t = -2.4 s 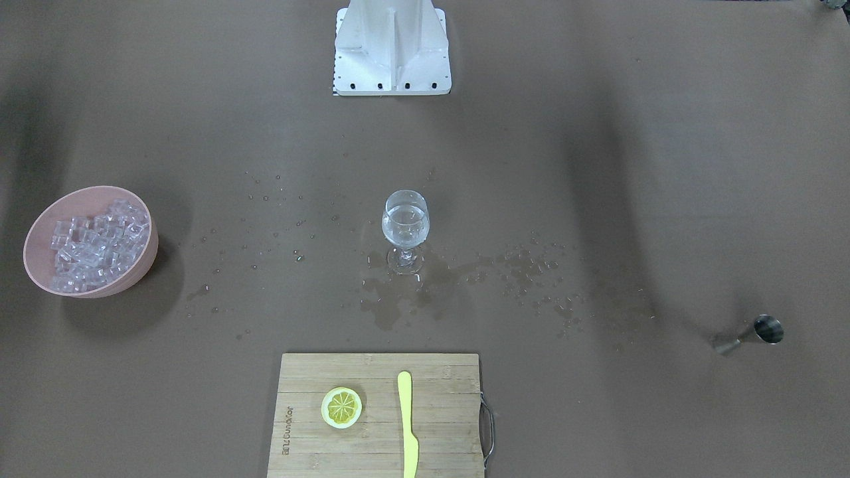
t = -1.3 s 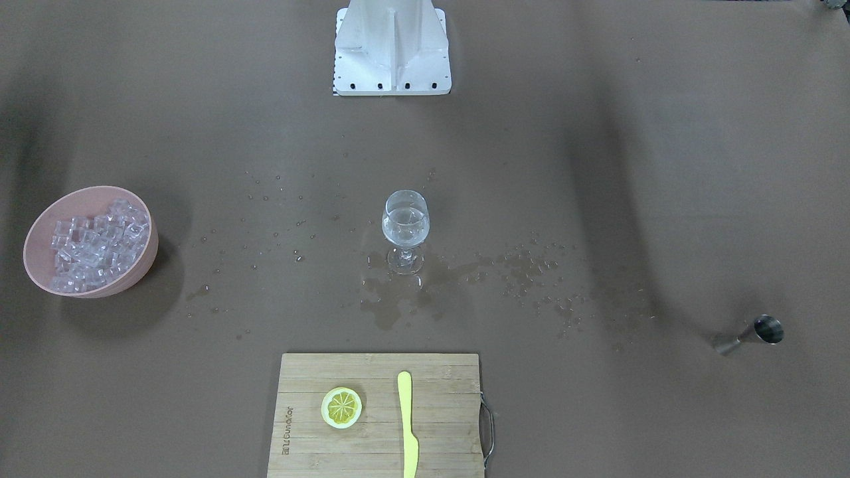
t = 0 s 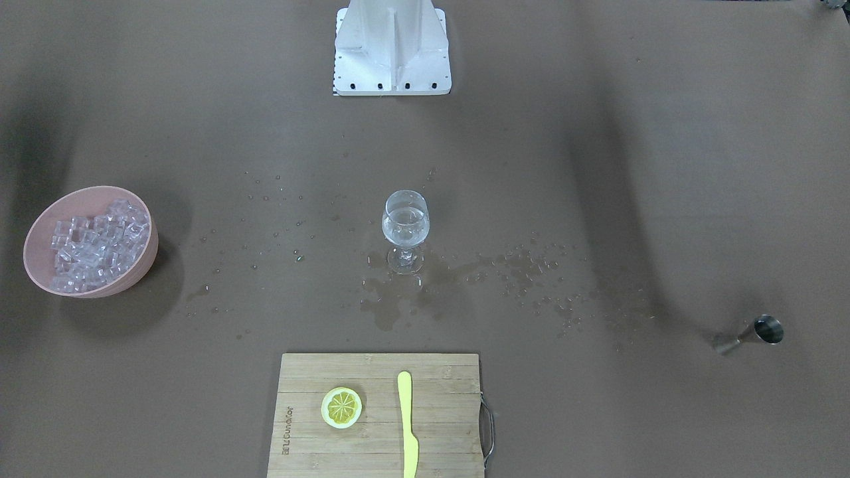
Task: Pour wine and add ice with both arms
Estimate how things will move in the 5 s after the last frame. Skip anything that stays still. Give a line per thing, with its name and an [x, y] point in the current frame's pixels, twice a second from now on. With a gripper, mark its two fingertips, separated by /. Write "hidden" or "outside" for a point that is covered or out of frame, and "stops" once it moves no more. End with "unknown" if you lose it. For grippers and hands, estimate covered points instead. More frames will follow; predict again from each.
robot's left gripper: outside outside outside outside/[832, 216] [849, 245]/[797, 231] [839, 265]/[786, 250] [809, 283]/[762, 272] [786, 306]/[734, 298] [790, 319]/[736, 315] [787, 331]/[737, 329] [774, 337]/[725, 338]

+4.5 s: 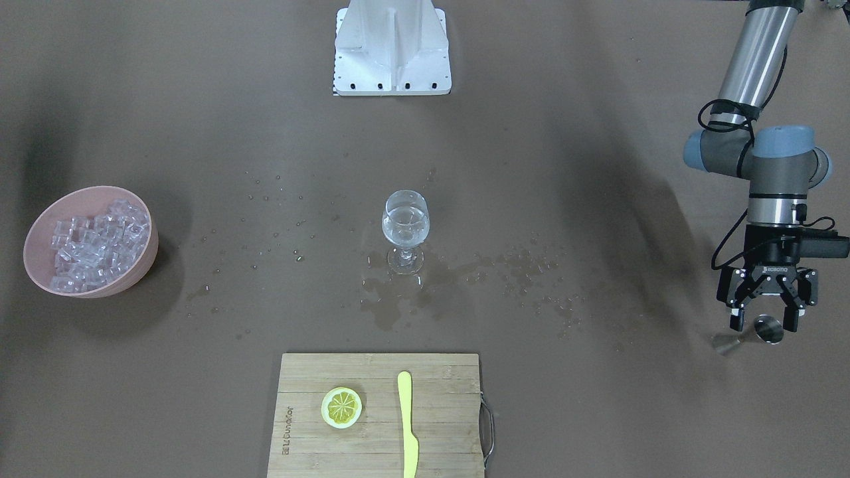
steel jigger: [748, 336] [747, 336] [746, 336] [744, 336] [734, 327] [693, 295] [596, 251] [514, 215] [488, 212] [463, 209] [440, 207]
robot's left gripper: [787, 331]/[736, 330] [773, 337]/[725, 338] [768, 345]/[720, 347] [761, 350]/[726, 352] [741, 348]/[725, 347] [708, 324]/[690, 320] [626, 286]/[608, 280] [496, 228]/[479, 223] [450, 211]/[435, 208] [443, 217]/[431, 215] [441, 226]/[432, 225]

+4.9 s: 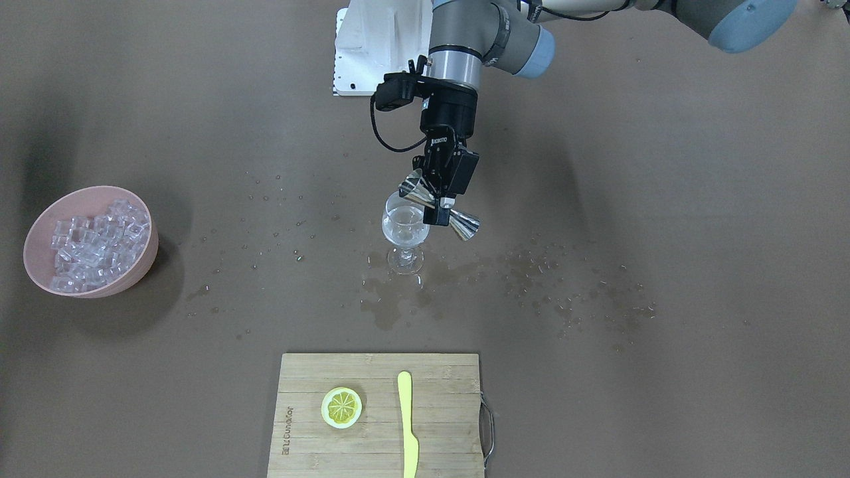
steel jigger: [440, 207] [444, 210] [449, 213] [451, 213] [450, 210] [449, 206] [506, 234] [598, 282] [689, 329] [734, 325] [751, 308]
robot's left gripper: [441, 226]/[431, 225] [447, 231]/[441, 231] [451, 233]/[446, 232] [450, 230]/[448, 230] [455, 226]/[456, 225] [453, 225]/[453, 224] [494, 235]/[481, 235] [590, 274]/[571, 274] [695, 352]/[678, 351] [742, 347]/[726, 346] [754, 320]/[739, 319]

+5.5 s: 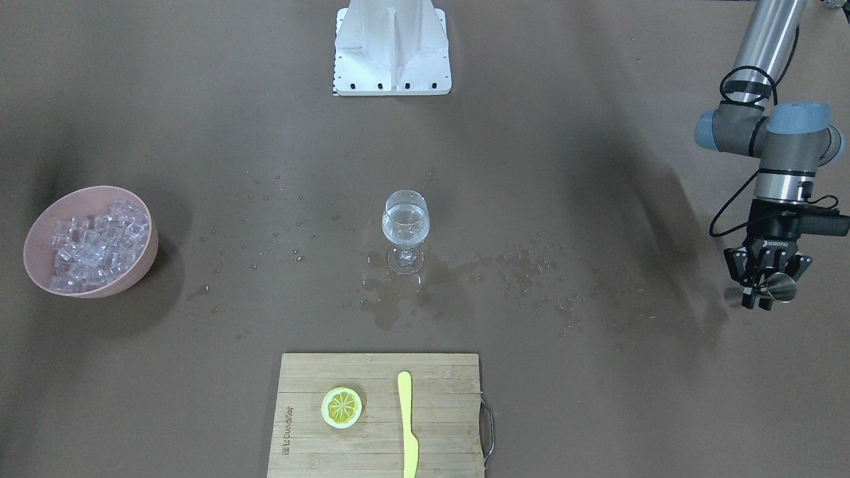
clear ice cube: [100, 243] [100, 243] [100, 243] [100, 243] [100, 243] [100, 243] [100, 243] [100, 243] [100, 243] [100, 243] [161, 226]
robot's left gripper: [762, 310]/[747, 308] [779, 303]/[735, 299] [790, 283]/[741, 279] [781, 240]/[738, 230] [828, 213]/[793, 206] [838, 210]/[804, 203] stops
robot's right gripper: outside outside outside [1, 236]/outside [58, 253]/outside [90, 246]/[36, 260] [111, 238]/[61, 253] [122, 236]/[76, 250] [123, 239]/[89, 250] [118, 242]/[100, 248] [128, 229]/[109, 236]

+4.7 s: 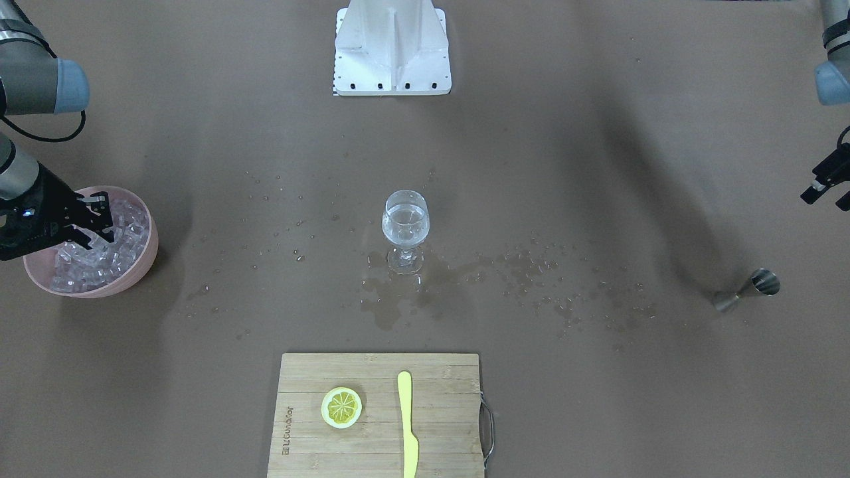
clear ice cube: [100, 243] [191, 217] [281, 198] [366, 192] [402, 202] [405, 220] stops
robot's left gripper: [839, 209]/[805, 202] [839, 208]/[806, 201] [839, 210]/[806, 204] [839, 213]/[806, 208] [839, 215]/[806, 209] [839, 215]/[806, 209] [843, 214]/[809, 210] outside/[817, 213] outside/[817, 219] outside/[830, 207] outside/[838, 186]
robot's right gripper: [120, 240]/[102, 246] [155, 223]/[135, 229] [317, 193]/[298, 196] [409, 190]/[390, 193] [416, 193]/[397, 196] [425, 193]/[387, 197] [405, 193]/[349, 197] [241, 198]/[185, 206] [79, 205]/[15, 218] outside outside

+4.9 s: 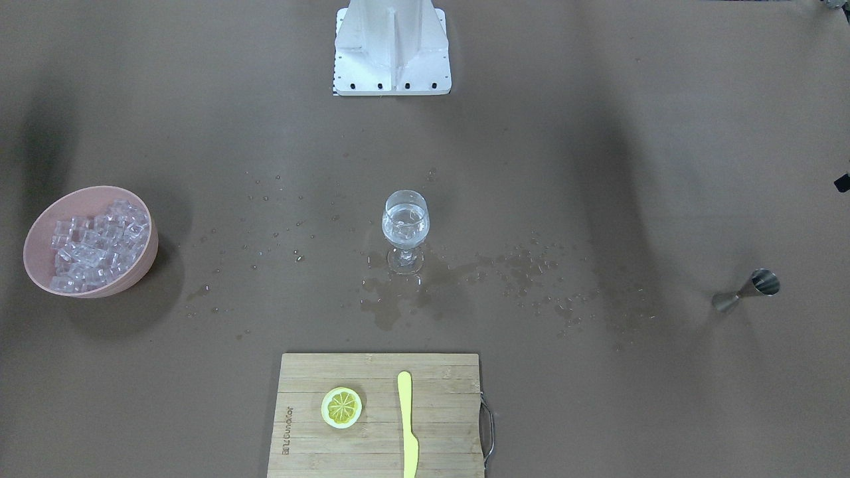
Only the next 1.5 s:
robot's left gripper: outside/[838, 188] outside/[848, 168] outside outside

